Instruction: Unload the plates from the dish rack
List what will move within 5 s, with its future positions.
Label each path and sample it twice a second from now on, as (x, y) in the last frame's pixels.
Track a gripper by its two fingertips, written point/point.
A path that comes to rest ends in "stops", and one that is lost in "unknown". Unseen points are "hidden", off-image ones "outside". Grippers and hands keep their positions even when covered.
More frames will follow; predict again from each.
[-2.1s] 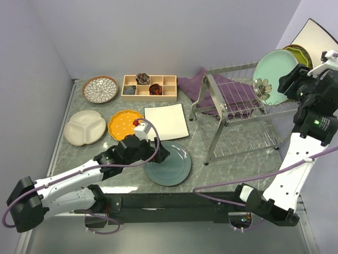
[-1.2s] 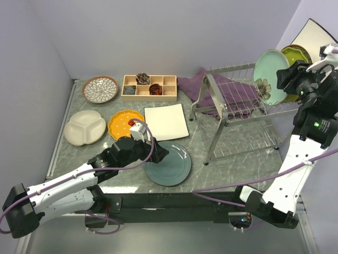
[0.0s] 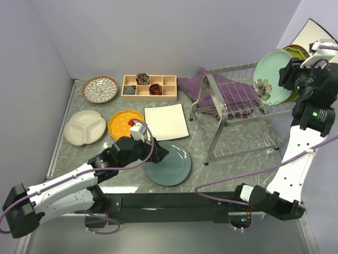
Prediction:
mint green plate with flower: (274, 77) (272, 77) (275, 76) (276, 65) (264, 54) (207, 66) (172, 112) (163, 126) (156, 137) (145, 140) (130, 130)
robot's left gripper: (154, 147)/(168, 151) (154, 147)/(168, 151) (154, 147)/(168, 151) (153, 146)/(167, 149) (150, 143)/(164, 145) (133, 132)/(142, 137) (133, 130)/(137, 140) (147, 133)/(148, 135) (146, 144)/(146, 144) (133, 145)/(134, 145) (121, 137)/(123, 136)
robot's right gripper: (279, 69)/(291, 69) (280, 69)/(285, 69) (284, 69)/(288, 69) (286, 57)/(290, 57) (285, 45)/(288, 46) (222, 57)/(224, 56) (180, 102)/(181, 101) (169, 116)/(170, 115) (167, 116)/(173, 109) (185, 99)/(196, 87) (222, 109)/(233, 94)

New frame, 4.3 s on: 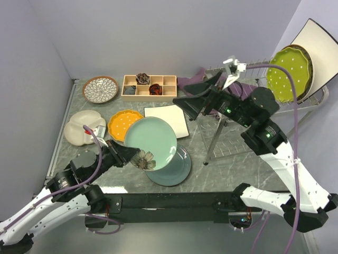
mint green plate with flower: (151, 143) (135, 133) (119, 126) (109, 144) (109, 154) (110, 157) (111, 158) (111, 159) (112, 159) (113, 160) (114, 161)
robot's left gripper: (138, 148)/(139, 148) (127, 142)/(128, 141) (112, 133)/(112, 132) (103, 150)/(103, 149) (105, 165)/(105, 163) (107, 168)/(107, 163) (107, 177)/(107, 164) (106, 176)/(105, 161) (103, 176)/(102, 157) (100, 135)/(106, 120) (144, 129)/(155, 129)
robot's right gripper: (174, 98)/(184, 86) (221, 109)/(232, 94) (216, 109)/(227, 95) (217, 109)/(230, 95) (217, 109)/(230, 95) (216, 108)/(230, 94) (220, 108)/(235, 95) (222, 107)/(238, 94) (218, 106)/(234, 93) (217, 94)/(236, 88) (234, 68)/(260, 70)

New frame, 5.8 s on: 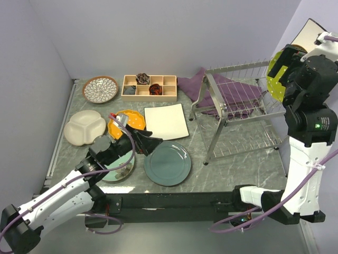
robot's right gripper: (281, 60)/(309, 71) (281, 67)/(308, 76) (279, 71)/(304, 78) (284, 63)/(309, 70) (288, 66)/(310, 70) (286, 68)/(310, 71) (283, 67)/(307, 71) (278, 65)/(302, 69) (281, 63)/(305, 67) (284, 64)/(307, 66) (284, 65)/(305, 66)

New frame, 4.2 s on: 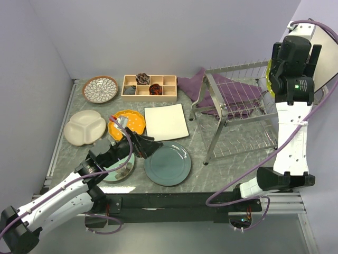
robot's right gripper: (283, 64)/(307, 67) (284, 65)/(307, 67) (286, 66)/(305, 67) (288, 67)/(306, 68) (291, 69)/(305, 69) (298, 69)/(305, 68) (299, 68)/(305, 67) (303, 67)/(303, 67) (303, 65)/(303, 65) (301, 65)/(301, 65) (293, 61)/(303, 60)

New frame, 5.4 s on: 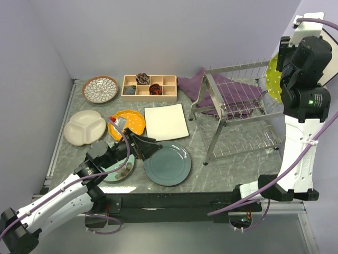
robot's left gripper: (156, 140)/(162, 145) (156, 140)/(162, 145) (156, 140)/(162, 145) (156, 140)/(162, 145) (156, 140)/(162, 145) (157, 140)/(164, 145) (156, 139)/(164, 143) (151, 130)/(160, 133) stops
robot's right gripper: (288, 53)/(304, 54) (290, 69)/(306, 71) (289, 67)/(307, 69) (294, 67)/(312, 69) (293, 68)/(310, 70) (290, 67)/(309, 68) (290, 70)/(308, 70) (294, 70)/(306, 69) (294, 70)/(304, 69) (294, 69)/(303, 68) (295, 66)/(303, 65)

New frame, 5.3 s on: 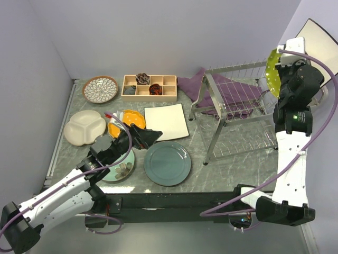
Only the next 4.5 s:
robot's left gripper: (152, 130)/(161, 131) (152, 130)/(162, 131) (151, 129)/(160, 131) (153, 133)/(162, 135) (155, 134)/(163, 137) stops
robot's right gripper: (293, 62)/(301, 61) (297, 60)/(297, 60) (288, 57)/(298, 56) (284, 57)/(300, 59) (285, 71)/(300, 74) (296, 65)/(313, 69) (293, 69)/(309, 72) (291, 70)/(308, 72) (290, 71)/(307, 71) (289, 65)/(296, 64)

